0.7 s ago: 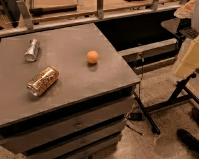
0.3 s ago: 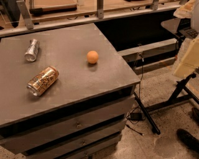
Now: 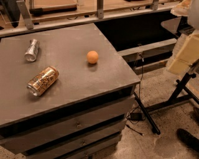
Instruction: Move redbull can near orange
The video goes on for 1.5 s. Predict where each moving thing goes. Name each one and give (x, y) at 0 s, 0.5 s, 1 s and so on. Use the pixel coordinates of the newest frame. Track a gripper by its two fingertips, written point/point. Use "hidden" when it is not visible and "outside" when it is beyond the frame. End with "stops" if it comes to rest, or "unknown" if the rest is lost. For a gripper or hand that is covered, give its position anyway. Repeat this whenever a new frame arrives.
robot gripper with yellow padded fingers: (167, 74)/(172, 12) (148, 64)/(162, 9) (122, 56)/(151, 8) (103, 48)/(134, 7)

